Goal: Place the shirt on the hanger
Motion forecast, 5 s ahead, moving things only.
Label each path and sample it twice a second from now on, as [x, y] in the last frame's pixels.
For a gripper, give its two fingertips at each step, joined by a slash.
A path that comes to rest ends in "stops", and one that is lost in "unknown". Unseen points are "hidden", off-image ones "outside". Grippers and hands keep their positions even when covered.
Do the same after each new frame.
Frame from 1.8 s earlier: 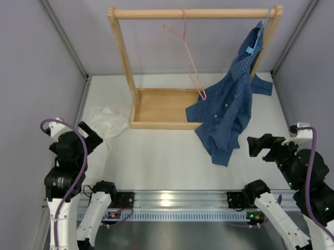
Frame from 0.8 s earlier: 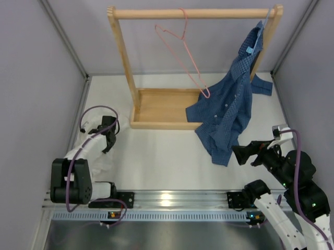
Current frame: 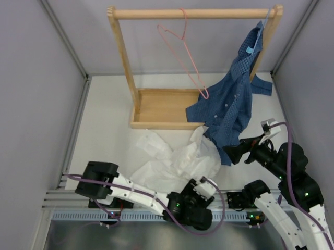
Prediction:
white shirt: [175, 165] [176, 170] [177, 173] [175, 169] [177, 172] [176, 175] [174, 174] [170, 167] [164, 164] [164, 167] [163, 171]
robot's left gripper: [193, 187]/[204, 196] [166, 157]/[185, 162] [177, 159]/[188, 162] [190, 145]/[190, 145] [209, 197]/[209, 197] [193, 205]/[193, 205] [183, 200]/[183, 200] [171, 170]/[171, 170] [146, 118]/[146, 118] [161, 136]/[161, 136] [159, 144]/[159, 144]
robot's right gripper: [223, 146]/[240, 139] [211, 153]/[225, 148] [210, 153]/[223, 147] [208, 151]/[220, 144] [213, 146]/[227, 138] [207, 160]/[218, 154] [193, 169]/[204, 163] [202, 141]/[202, 141] [204, 152]/[204, 152] [199, 159]/[210, 152] [194, 141]/[210, 129]

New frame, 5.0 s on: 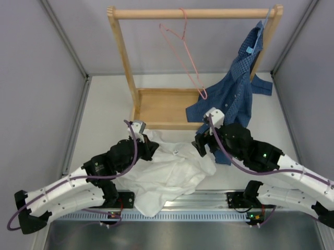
white shirt: [163, 171] [164, 159] [164, 147] [170, 163] [169, 167] [172, 168] [173, 167] [173, 167] [171, 165] [164, 161] [163, 164]
robot's left gripper: [158, 144]/[158, 144] [157, 144]/[157, 144] [160, 102]/[160, 102] [191, 154]/[191, 154] [191, 152]/[191, 152] [173, 147]/[192, 154] [145, 138]/[162, 134] [172, 138]/[179, 135] [150, 118]/[150, 118] [146, 131]/[146, 131] [137, 124]/[153, 119]
robot's right gripper: [192, 142]/[207, 130] [180, 146]/[183, 140] [198, 105]/[199, 105] [213, 149]/[218, 147] [195, 151]/[206, 141] [201, 137]/[202, 137] [211, 142]/[211, 142] [203, 147]/[203, 147] [202, 146]/[202, 145] [194, 137]/[195, 137] [194, 139]/[194, 139]

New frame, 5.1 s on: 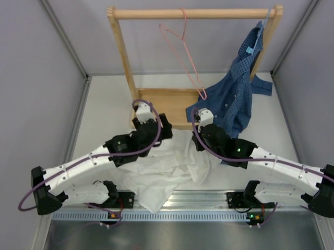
pink wire hanger: [184, 54] [184, 54] [184, 54] [184, 54] [184, 54] [185, 54] [189, 59] [196, 75] [210, 141] stops
robot's left gripper: [152, 126]/[169, 124] [179, 142]/[192, 146] [182, 140]/[182, 140] [173, 140]/[173, 140] [175, 146]/[175, 146] [175, 148]/[175, 148] [172, 147]/[172, 147] [161, 135]/[161, 135] [163, 130]/[163, 130] [169, 131]/[169, 131] [171, 132]/[171, 132]
robot's right gripper: [193, 137]/[193, 137] [190, 138]/[191, 138] [187, 140]/[197, 136] [202, 98]/[218, 92] [188, 79]/[198, 74] [192, 73]/[193, 73] [195, 65]/[196, 65] [206, 92]/[206, 92] [220, 159]/[220, 159] [222, 158]/[222, 157] [221, 157]/[221, 157]

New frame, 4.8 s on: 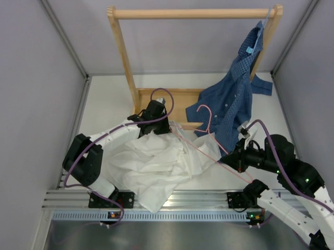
white shirt: [161, 164] [160, 164] [159, 163] [158, 158] [157, 156] [157, 153] [157, 153] [156, 157] [154, 161] [153, 162] [151, 163]
pink wire hanger: [210, 144] [206, 140] [195, 146] [191, 142] [187, 138] [187, 135] [190, 138] [191, 145] [187, 150] [185, 152] [178, 150]
robot's left gripper: [171, 131]/[171, 131] [175, 135]/[175, 135] [194, 141]/[194, 141] [177, 137]/[177, 137] [184, 142]/[184, 142] [175, 133]/[192, 144] [155, 104]/[173, 127] [188, 125]/[184, 147] [189, 142]/[185, 149] [186, 149]/[185, 151] [180, 144]/[179, 145]
robot's right gripper: [220, 158]/[221, 158] [216, 152]/[216, 152] [201, 154]/[202, 154] [199, 153]/[199, 152] [192, 152]/[192, 152] [193, 148]/[193, 147] [196, 150]/[196, 149] [197, 159]/[197, 158] [195, 165]/[195, 164] [192, 168]/[192, 167] [199, 166]/[202, 147]

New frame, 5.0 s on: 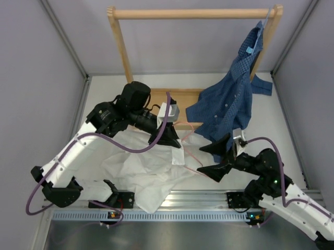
white shirt: [151, 163] [148, 163] [147, 160] [148, 160] [151, 159] [154, 158] [155, 156] [161, 161] [170, 171] [170, 169] [177, 164]
pink wire hanger: [179, 151] [162, 137] [161, 132] [163, 131] [157, 132] [153, 130] [161, 123] [174, 136] [183, 160] [185, 154] [204, 141]
robot's left gripper: [181, 145]/[180, 146] [158, 132]/[158, 133] [158, 127]/[158, 127] [161, 126]/[161, 127] [157, 127]/[158, 127] [147, 124]/[147, 125] [164, 114]/[164, 114] [176, 131]/[177, 131] [185, 156]/[185, 156] [185, 141]/[184, 161] [120, 122]/[136, 132]
robot's right gripper: [197, 168]/[199, 149] [201, 158]/[208, 150] [197, 153]/[202, 145] [195, 152]/[200, 145] [200, 138]/[200, 138] [207, 117]/[207, 117] [180, 154]/[181, 154] [215, 153]/[221, 142] [184, 148]/[187, 138] [180, 142]/[180, 141] [205, 121]/[205, 121]

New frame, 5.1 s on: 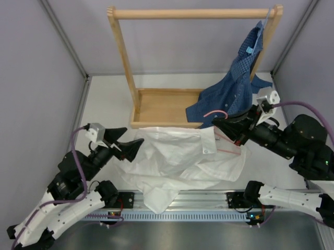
white shirt: [178, 163] [186, 163] [182, 156] [177, 155] [180, 159] [184, 164] [184, 165] [180, 165] [177, 166] [176, 165] [177, 162]
pink wire hanger: [208, 139] [217, 143] [210, 134] [207, 130] [209, 136] [212, 142] [210, 145] [201, 152] [198, 155] [198, 152] [196, 143]
robot's left gripper: [127, 128]/[143, 138] [153, 133]/[153, 133] [131, 124]/[131, 124] [111, 125]/[129, 119] [148, 99]/[165, 114] [192, 118]/[192, 139] [193, 139]/[193, 140] [183, 143]/[182, 144] [182, 146]/[182, 147] [181, 145]/[181, 145] [177, 135]/[176, 136]
robot's right gripper: [211, 120]/[212, 119] [221, 123]/[221, 122] [222, 120]/[222, 119] [211, 113]/[211, 112] [216, 112]/[217, 112] [216, 124]/[217, 123] [212, 127]/[212, 127] [238, 154]/[244, 140] [219, 178]/[219, 164] [217, 164]/[219, 157] [216, 153]/[216, 152]

